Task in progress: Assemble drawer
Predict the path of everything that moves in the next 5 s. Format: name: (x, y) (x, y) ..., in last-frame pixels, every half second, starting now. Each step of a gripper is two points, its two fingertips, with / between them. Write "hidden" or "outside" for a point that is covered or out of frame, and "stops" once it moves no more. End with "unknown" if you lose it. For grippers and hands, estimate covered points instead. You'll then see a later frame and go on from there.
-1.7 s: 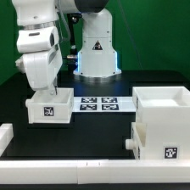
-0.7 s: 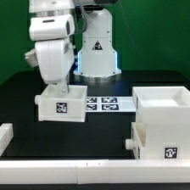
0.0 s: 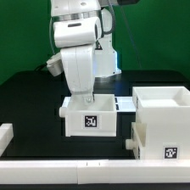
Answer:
small white drawer with knob: (90, 115) (101, 118) (109, 121) (115, 124) (118, 125) (117, 124) (113, 124) (104, 125) (82, 130) (67, 142) (63, 143)
gripper: (89, 102)/(89, 102) (100, 104)/(100, 103) (105, 108)/(105, 107) (111, 111)/(111, 110) (111, 111)/(111, 110) (104, 111)/(104, 110) (111, 110)/(111, 109) (110, 109)/(110, 109) (78, 116)/(78, 115) (68, 129)/(68, 129) (65, 132)/(67, 127)

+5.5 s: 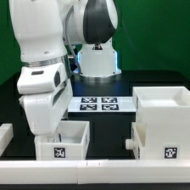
small white drawer with knob: (61, 142) (61, 142) (61, 142) (96, 120) (94, 118) (109, 121) (113, 123) (116, 123) (117, 123) (122, 123) (129, 124)
gripper: (56, 142)/(62, 128) (56, 141)/(62, 129) (59, 136)/(60, 134) (82, 118)/(82, 117) (83, 114)/(83, 114) (98, 115)/(98, 114) (101, 117)/(101, 116) (104, 117)/(104, 116) (104, 117)/(104, 117) (108, 117)/(108, 116) (114, 118)/(114, 117)

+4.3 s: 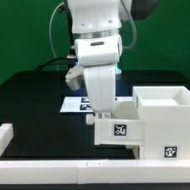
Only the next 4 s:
small white drawer with knob: (119, 123) (126, 124) (133, 124) (137, 125) (137, 125) (137, 125) (150, 125) (159, 124) (160, 124)
gripper: (105, 117)/(105, 116) (108, 117)/(108, 117) (124, 118)/(124, 117) (123, 118)/(122, 113) (105, 98)/(104, 86) (89, 117)/(90, 102) (105, 123)/(106, 109) (120, 123)/(118, 109) (98, 119)/(99, 105)

